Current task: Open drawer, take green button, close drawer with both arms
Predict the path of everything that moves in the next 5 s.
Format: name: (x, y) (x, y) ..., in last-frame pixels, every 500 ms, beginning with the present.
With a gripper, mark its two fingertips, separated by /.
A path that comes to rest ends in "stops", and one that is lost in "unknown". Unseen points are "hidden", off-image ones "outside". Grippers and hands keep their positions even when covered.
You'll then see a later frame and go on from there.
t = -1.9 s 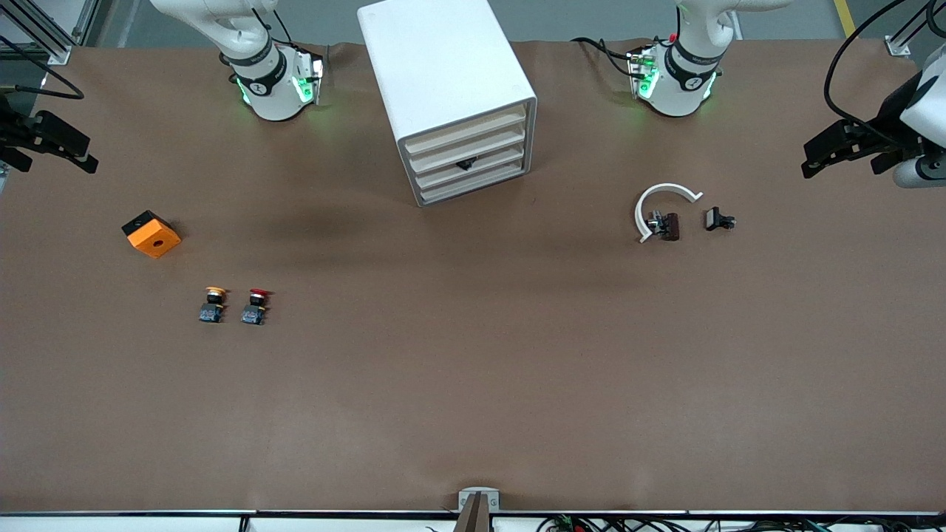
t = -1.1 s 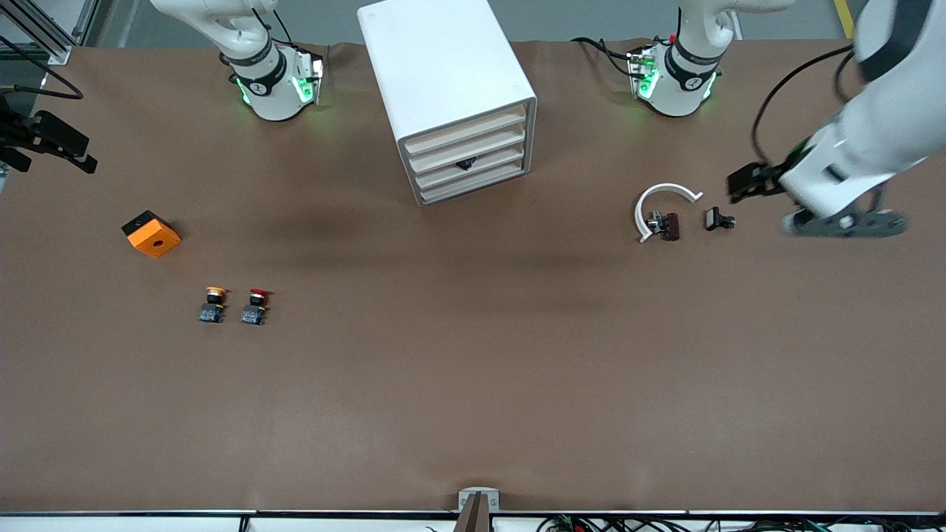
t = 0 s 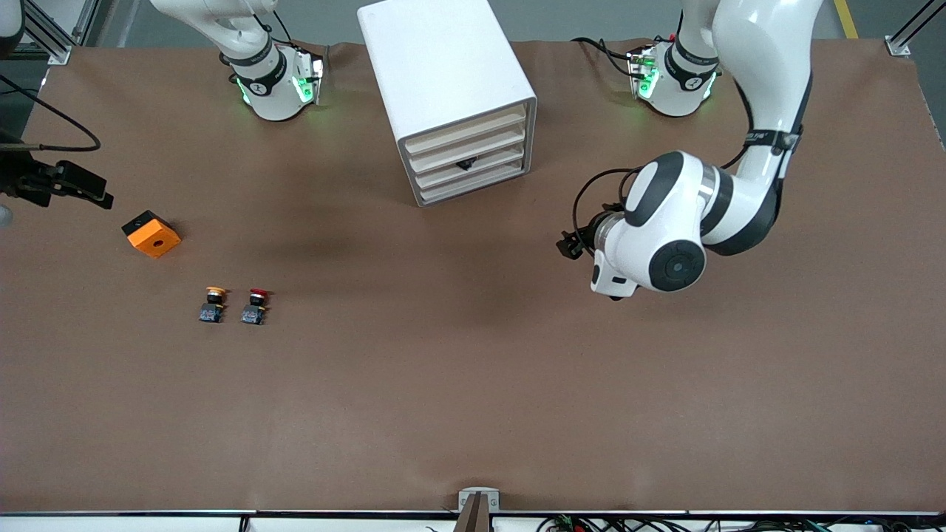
white drawer: (460, 152) (460, 152) (460, 152) (460, 152) (460, 152) (460, 152) (460, 152) (463, 161) (469, 174) (475, 187) (476, 191)
green push button: (469, 161) (469, 161) (469, 161) (469, 161) (469, 161) (469, 161) (469, 161) (473, 172) (480, 188) (486, 204) (488, 208)
robot's left gripper: (566, 234)/(603, 209) (539, 233)/(557, 196) (507, 213)/(517, 180) (498, 208)/(502, 178) (489, 187)/(490, 165) (486, 171)/(486, 158) (486, 164)/(486, 161) (493, 184)/(493, 180) (501, 210)/(500, 206) (503, 227)/(503, 218) (522, 282)/(520, 248)
robot's right gripper: (50, 201)/(108, 203) (65, 217)/(121, 219) (82, 223)/(136, 225) (126, 217)/(177, 223) (166, 208)/(216, 220) (184, 203)/(234, 218) (196, 200)/(245, 216) (224, 196)/(271, 216) (297, 193)/(340, 217) (401, 185)/(440, 208) (442, 178)/(478, 200)

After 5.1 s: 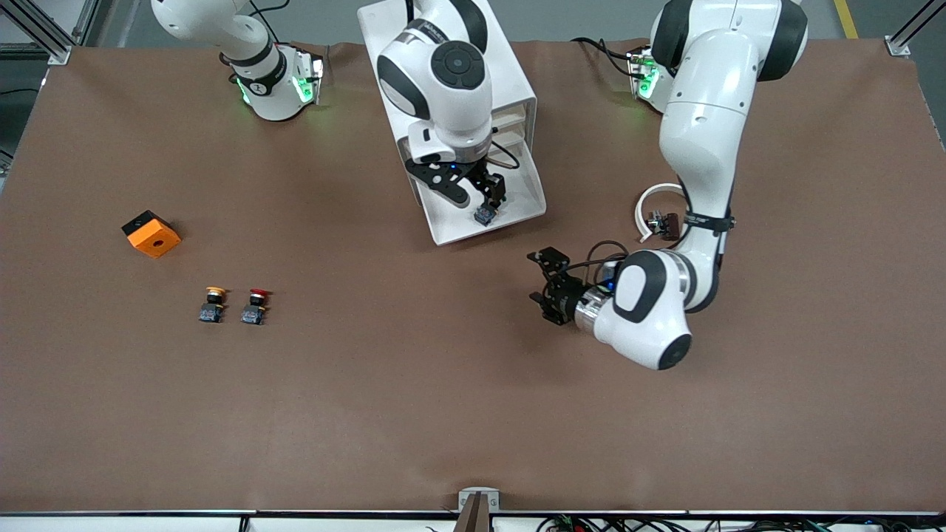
white drawer: (476, 191) (476, 191) (476, 191) (476, 191) (476, 191) (476, 191) (476, 191) (476, 191) (475, 189) (473, 183) (463, 159)
green push button: (488, 208) (488, 208) (488, 208) (488, 208) (488, 208) (488, 208) hidden hidden hidden (297, 312) (295, 308)
robot's left gripper: (532, 293)/(530, 256) (572, 315)/(574, 271) (592, 316)/(595, 268) (595, 312)/(613, 268) (583, 310)/(619, 280) (563, 297)/(606, 276) (548, 304)/(588, 285) (507, 272)/(546, 262) (487, 262)/(524, 255) (475, 240)/(512, 233) (468, 205)/(504, 198)
robot's right gripper: (451, 178)/(486, 200) (462, 197)/(496, 218) (461, 205)/(495, 225) (466, 203)/(500, 223) (474, 210)/(492, 221) (477, 214)/(492, 222) (421, 258)/(439, 266) (339, 311)/(358, 315) (301, 330)/(319, 332) (290, 326)/(307, 327) (286, 320)/(303, 321)

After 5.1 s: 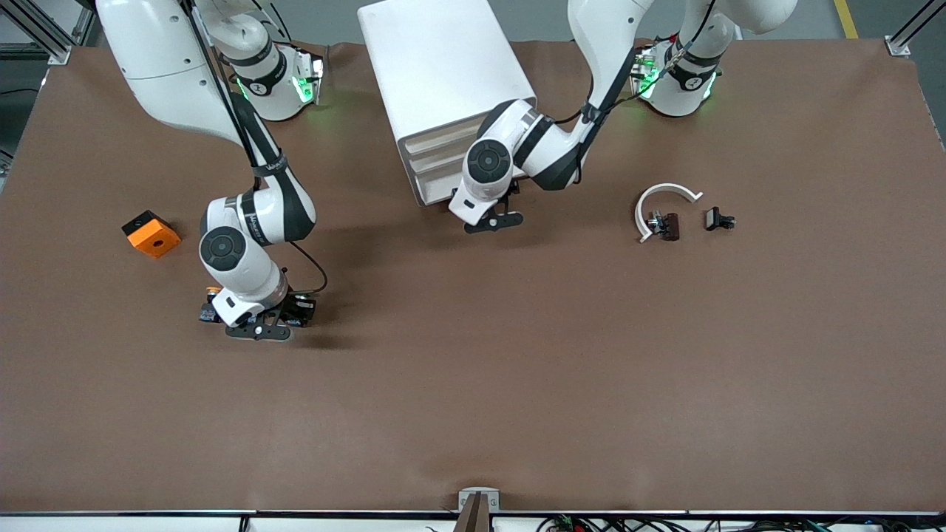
robot's left gripper: (466, 199)/(502, 192) (457, 184)/(492, 178) (453, 186)/(488, 177) (478, 257)/(516, 243) (562, 286)/(606, 269) (687, 273)/(735, 253) (761, 252)/(816, 235) (811, 208)/(874, 202) (807, 168)/(873, 166) (784, 157)/(849, 161) (784, 142)/(848, 146)
robot's right gripper: (286, 319)/(302, 320) (281, 318)/(297, 318) (274, 317)/(303, 318) (258, 313)/(298, 315) (199, 293)/(247, 292) (118, 267)/(171, 264) (82, 259)/(140, 257) (44, 243)/(108, 243) (44, 225)/(106, 225) (19, 195)/(83, 196) (16, 186)/(75, 189)

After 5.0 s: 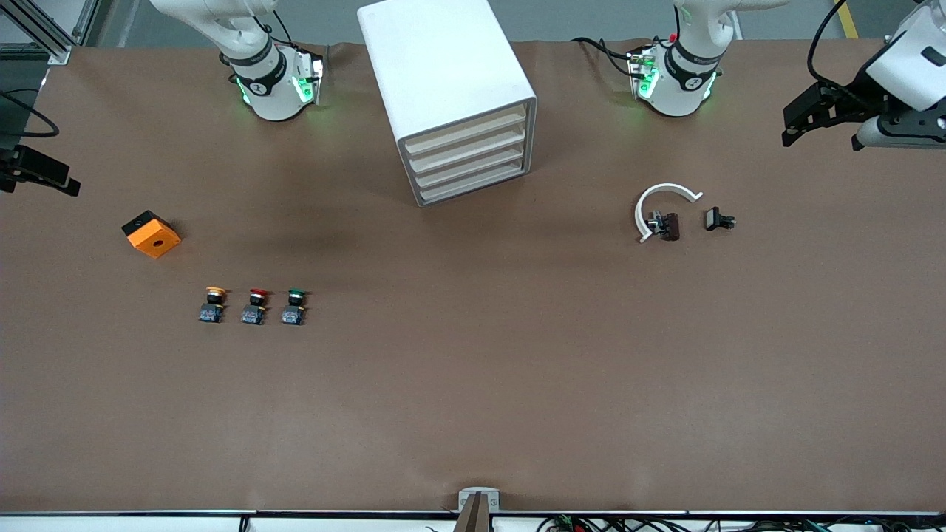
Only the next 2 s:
robot's left gripper: (785, 142)/(848, 146) (792, 148)/(857, 151) (799, 156)/(864, 157) (798, 156)/(862, 155) (794, 152)/(857, 151)

